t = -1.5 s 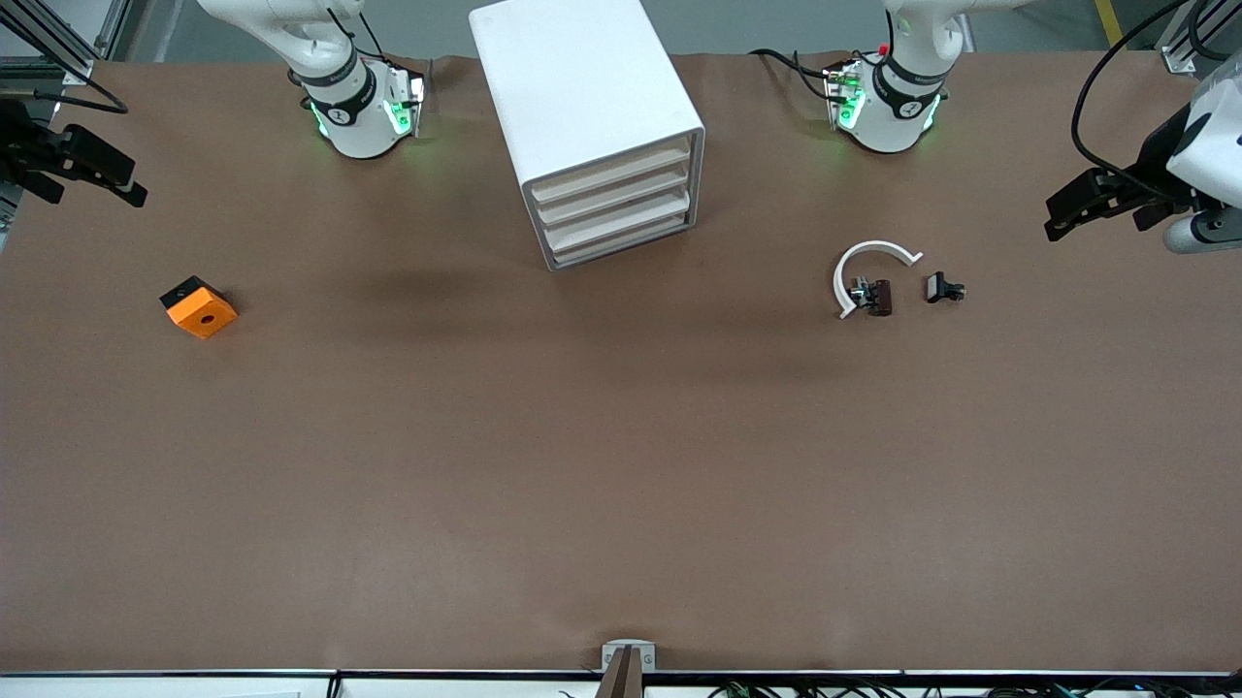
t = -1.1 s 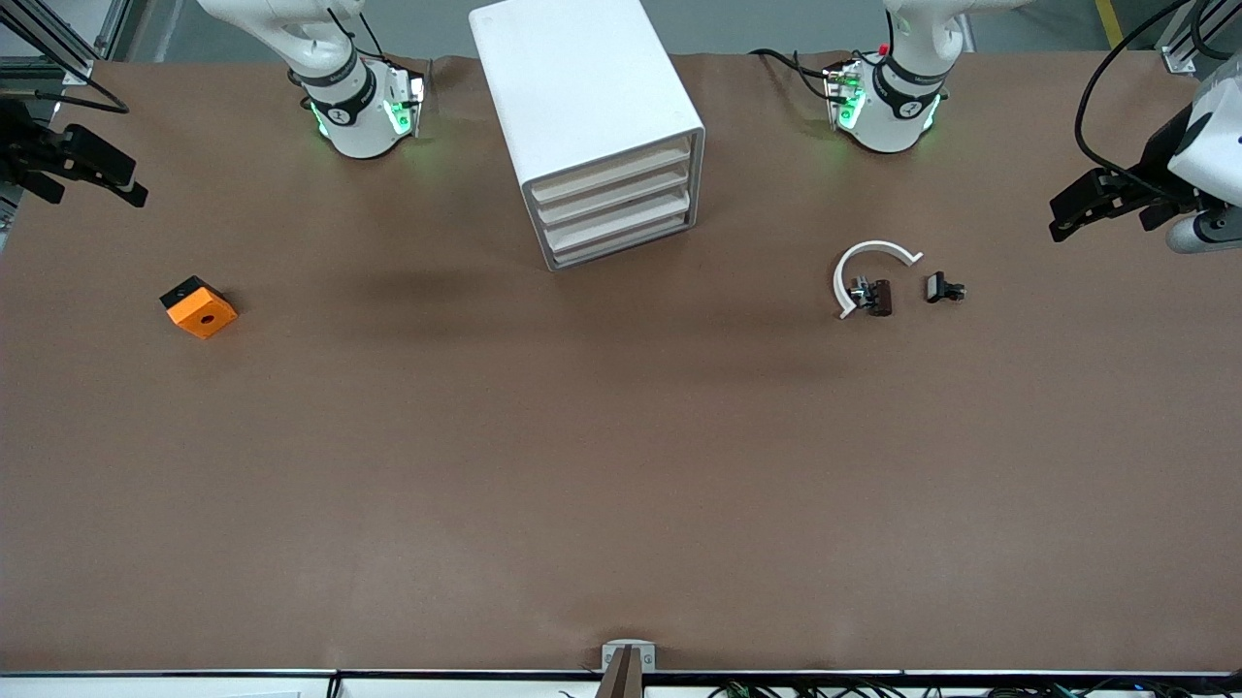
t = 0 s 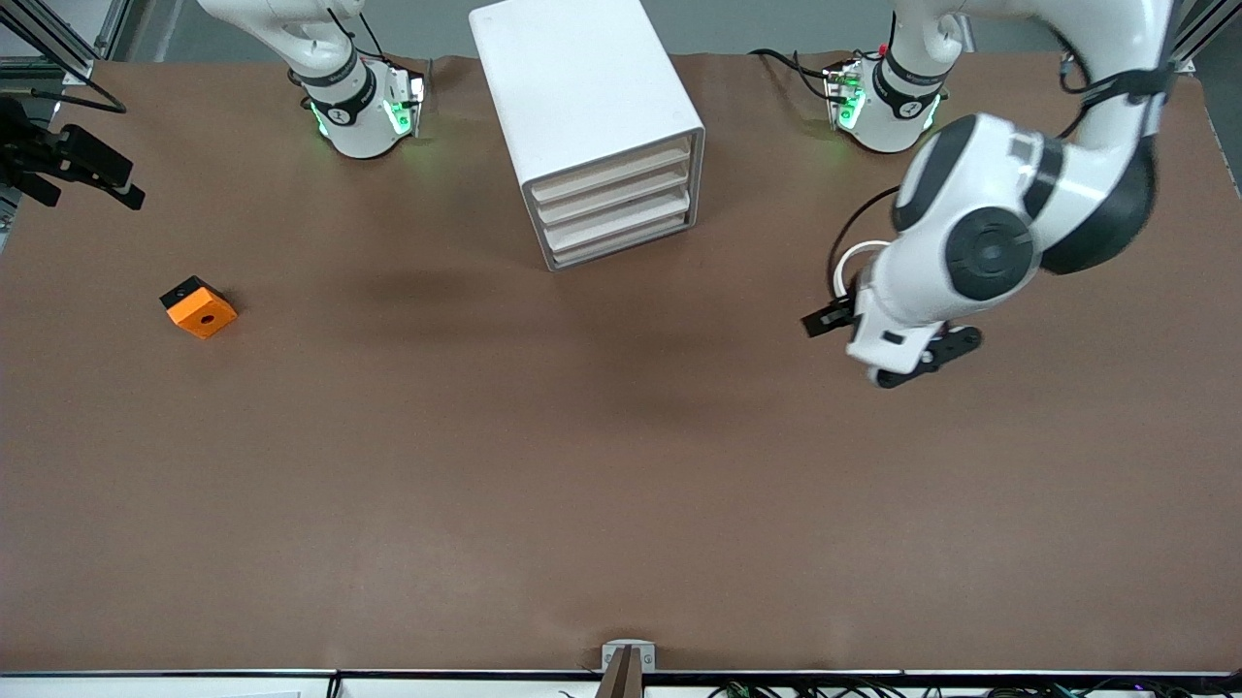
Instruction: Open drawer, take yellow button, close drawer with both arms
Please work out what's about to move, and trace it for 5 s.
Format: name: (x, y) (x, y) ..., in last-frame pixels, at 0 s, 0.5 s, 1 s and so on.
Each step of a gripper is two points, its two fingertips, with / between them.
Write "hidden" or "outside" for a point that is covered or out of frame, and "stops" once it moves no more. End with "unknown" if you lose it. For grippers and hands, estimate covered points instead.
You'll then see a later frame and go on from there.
white cabinet drawer: (598, 120) (598, 120) (598, 120) (598, 120) (598, 120) (599, 124) (615, 170) (623, 189) (629, 204) stops
yellow push button with dark body: hidden hidden hidden hidden hidden hidden (636, 168) (647, 187) (654, 199) stops
robot's left gripper: (819, 319)/(877, 290) (712, 304)/(749, 257) (655, 263)/(671, 211) (626, 228)/(629, 186) (620, 190)/(620, 161) (627, 170)/(627, 162) (646, 219)/(646, 211) (655, 241)/(655, 233) (662, 255)/(663, 247) (665, 290)/(670, 249) (731, 350)/(745, 291)
robot's right gripper: (61, 200)/(138, 203) (62, 200)/(140, 203) (83, 201)/(162, 201) (68, 199)/(148, 201) (63, 198)/(144, 201) (59, 198)/(140, 202) (65, 198)/(146, 201) (63, 198)/(144, 201) (61, 197)/(142, 200) (132, 278)/(202, 282) (203, 273)/(271, 290)

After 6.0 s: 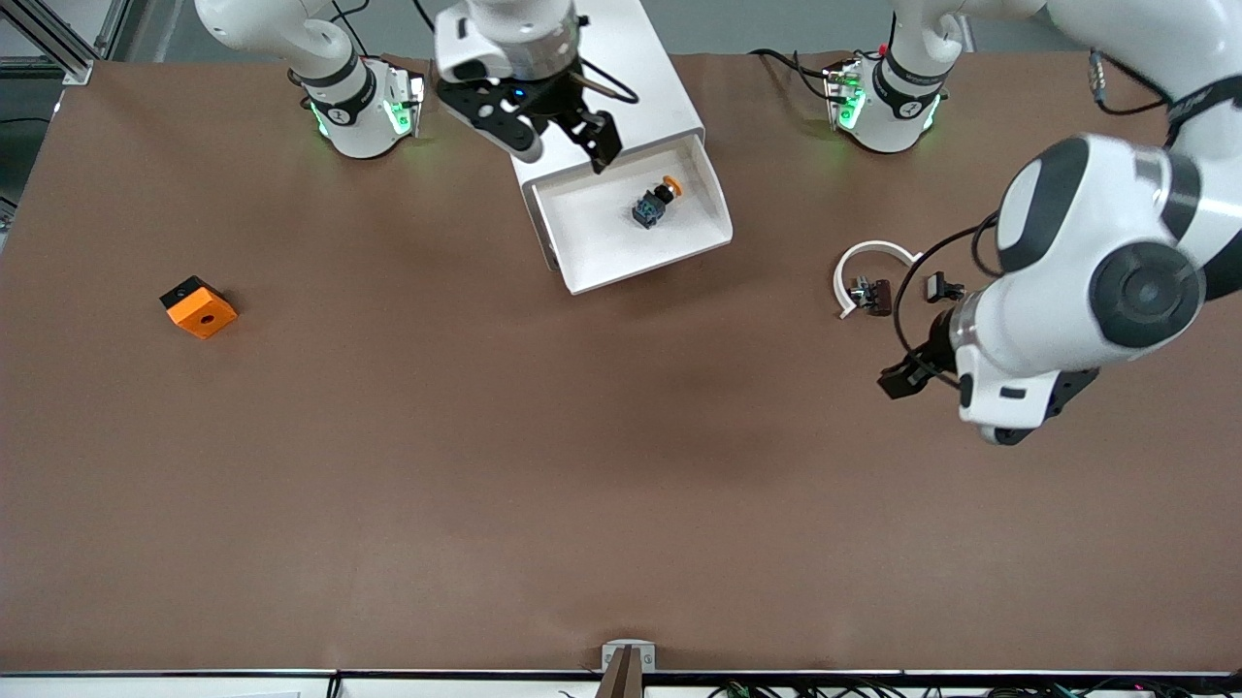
yellow push button with dark body: (656, 202) (656, 202) (656, 202) (656, 202) (656, 202) (656, 202) (657, 205) (659, 215) (528, 278) (393, 347) (291, 408)
robot's left gripper: (891, 373)/(945, 329) (1000, 324)/(1071, 294) (1053, 278)/(1132, 257) (1031, 236)/(1108, 219) (1012, 248)/(1089, 234) (1002, 261)/(1078, 248) (1007, 259)/(1083, 245) (1009, 258)/(1085, 244) (1012, 257)/(1088, 243) (992, 271)/(1066, 258) (869, 333)/(935, 323)
robot's right gripper: (546, 133)/(600, 169) (612, 163)/(661, 199) (633, 167)/(681, 201) (629, 184)/(676, 217) (629, 196)/(675, 229) (635, 200)/(672, 225) (642, 207)/(664, 222) (636, 217)/(657, 232) (514, 280)/(540, 293) (347, 377)/(375, 384) (263, 432)/(287, 438)

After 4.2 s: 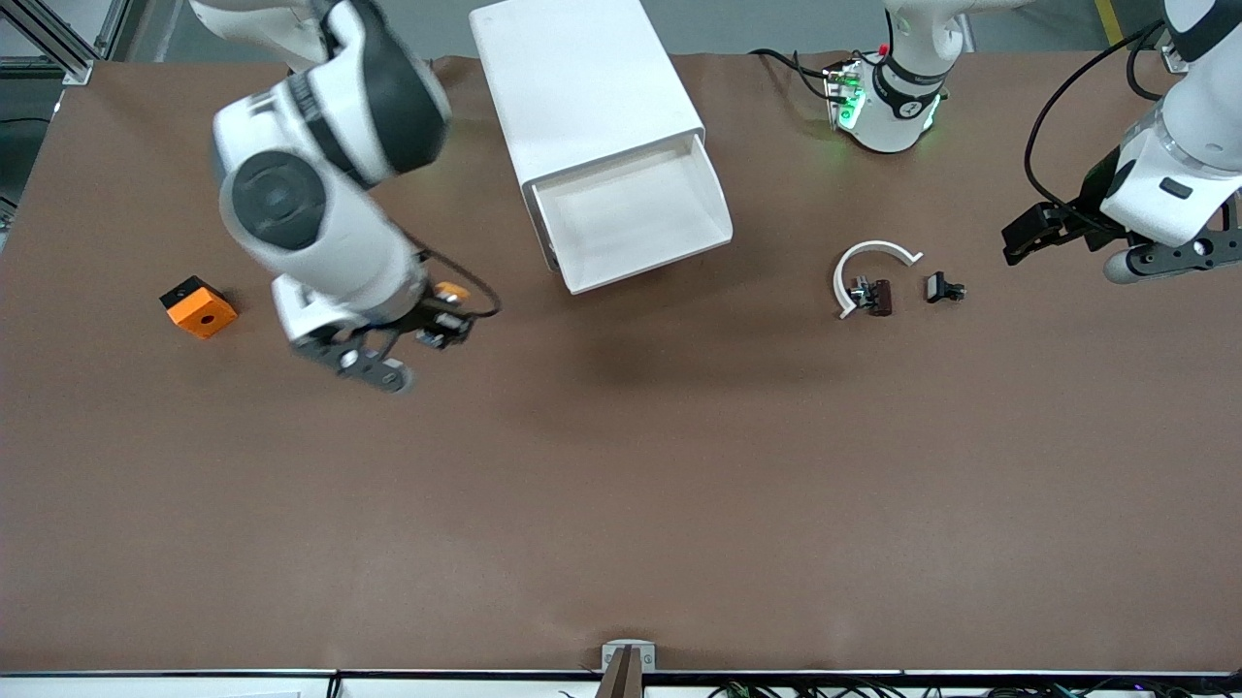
white cabinet drawer: (631, 207) (631, 207) (631, 207) (631, 207) (628, 201) (613, 160) (600, 126) stops
yellow push button with dark body: (448, 314) (346, 375) (248, 427) (234, 427) (223, 427) (232, 431) stops
robot's left gripper: (1011, 257)/(1087, 243) (945, 302)/(1016, 293) (800, 336)/(860, 324) (696, 314)/(753, 299) (646, 290)/(699, 270) (614, 256)/(666, 236) (593, 218)/(643, 196) (589, 205)/(638, 182) (595, 220)/(643, 194) (680, 333)/(727, 296) (817, 379)/(868, 340)
robot's right gripper: (426, 324)/(454, 335) (301, 415)/(326, 421) (235, 436)/(258, 441) (192, 432)/(215, 437) (209, 432)/(231, 437) (220, 441)/(241, 445) (212, 441)/(249, 448) (199, 431)/(250, 437) (145, 376)/(207, 378) (90, 301)/(162, 303) (66, 264)/(144, 268)

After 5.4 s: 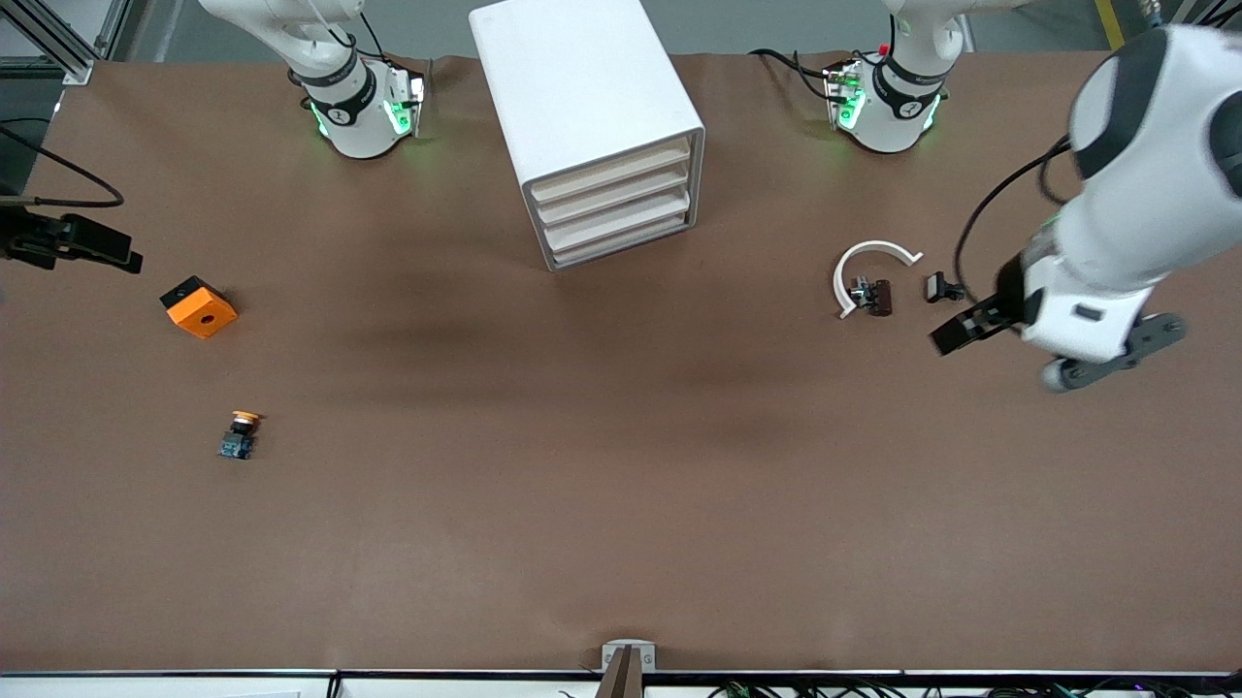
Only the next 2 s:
robot's left gripper: (942, 346)/(1006, 314) (1057, 297)/(1136, 278) (1051, 244)/(1137, 232) (1011, 216)/(1094, 208) (1005, 214)/(1086, 206)
robot's right gripper: (57, 260)/(135, 265) (33, 235)/(115, 242) (51, 208)/(131, 218) (65, 188)/(143, 197) (66, 190)/(143, 200)

